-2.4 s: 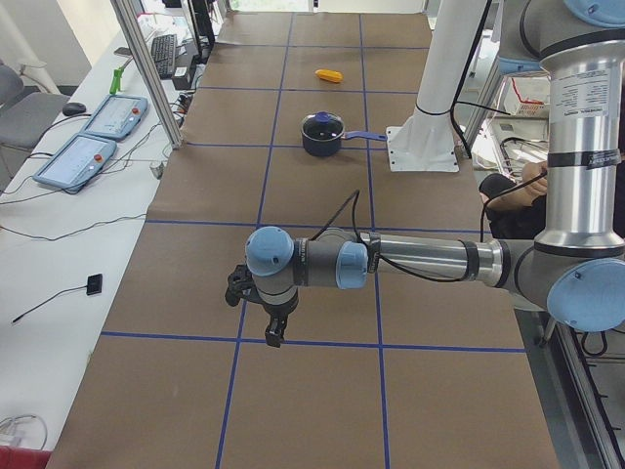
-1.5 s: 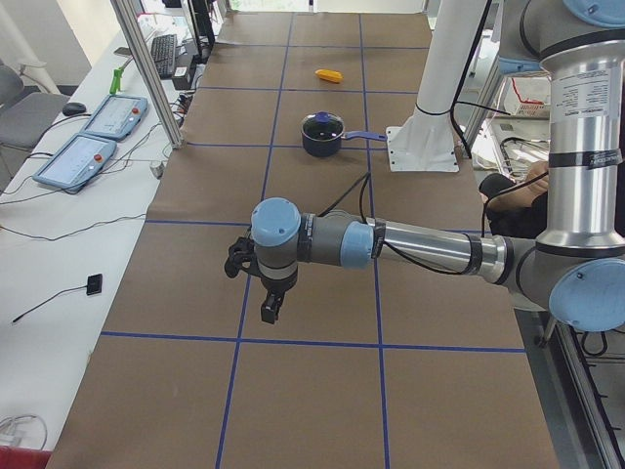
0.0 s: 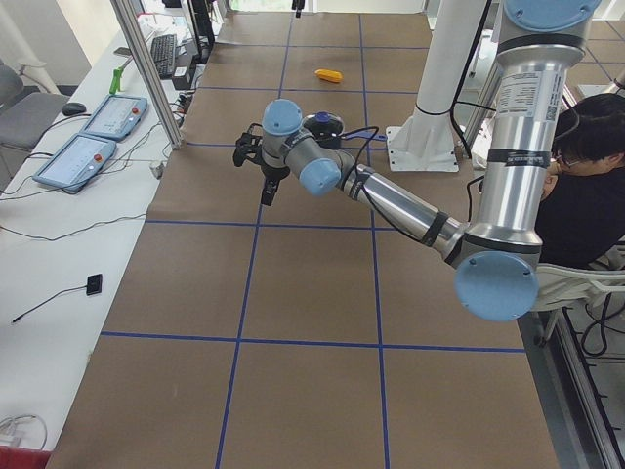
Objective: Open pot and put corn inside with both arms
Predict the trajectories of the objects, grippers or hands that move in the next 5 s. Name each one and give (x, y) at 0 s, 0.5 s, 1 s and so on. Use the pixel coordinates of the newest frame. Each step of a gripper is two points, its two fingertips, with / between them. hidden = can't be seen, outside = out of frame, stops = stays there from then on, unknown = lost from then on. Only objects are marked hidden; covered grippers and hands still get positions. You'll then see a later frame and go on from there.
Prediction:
glass lid with blue knob: (322, 124) (322, 124) (322, 124) (322, 124) (322, 124) (322, 124) (322, 124) (321, 124) (315, 128) (309, 135) (309, 173)
robot's left gripper: (269, 201)/(279, 176) (296, 151)/(299, 132) (313, 126)/(314, 110) (319, 123)/(321, 109) (325, 124)/(326, 110) (325, 124)/(326, 110) (324, 125)/(325, 111) (323, 125)/(324, 115) (319, 120)/(320, 110) (307, 133)/(311, 122) (304, 172)/(313, 162)

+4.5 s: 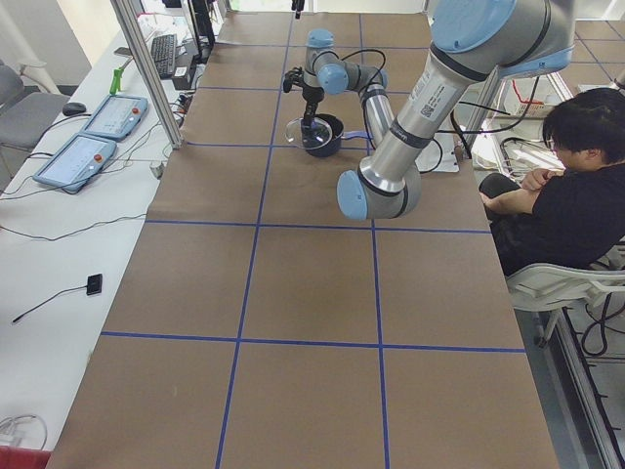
glass lid with blue knob: (309, 133) (309, 172) (317, 209) (324, 240) (324, 253) (324, 265) stops
robot's left gripper: (308, 131)/(312, 121) (304, 171)/(312, 160) (315, 213)/(326, 202) (317, 245)/(329, 233) (319, 262)/(331, 250) (313, 264)/(329, 246) (282, 271)/(298, 248) (270, 321)/(286, 289) (271, 326)/(286, 292) stops
robot's right gripper: (298, 21)/(295, 13) (298, 21)/(295, 13) (298, 21)/(295, 14) (299, 22)/(295, 14) (298, 22)/(295, 14) (298, 22)/(295, 14) (297, 22)/(295, 15) (301, 30)/(301, 23) (316, 50)/(317, 41) (323, 74)/(325, 64) (324, 81)/(326, 73)

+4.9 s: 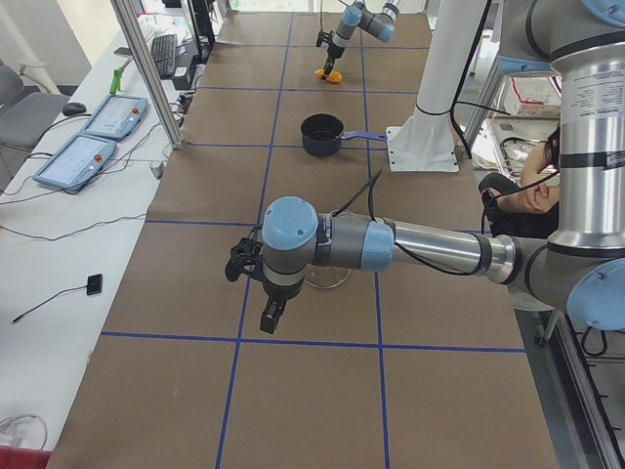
yellow corn cob: (329, 75) (322, 81) (316, 88) (316, 109) (316, 130) (319, 139) stops
robot's left gripper: (271, 326)/(287, 291) (272, 326)/(287, 292) (273, 327)/(288, 292) (273, 328)/(288, 293) (272, 329)/(287, 294) (273, 331)/(288, 297) (281, 339)/(292, 302) (296, 357)/(304, 320) stops
robot's right gripper: (324, 81)/(326, 72) (324, 81)/(325, 77) (309, 94)/(310, 91) (299, 115)/(300, 111) (306, 127)/(308, 119) (291, 114)/(294, 105) (268, 80)/(268, 69) (275, 44)/(272, 34) (307, 31)/(305, 23) (316, 21)/(316, 13) (315, 16)/(315, 8)

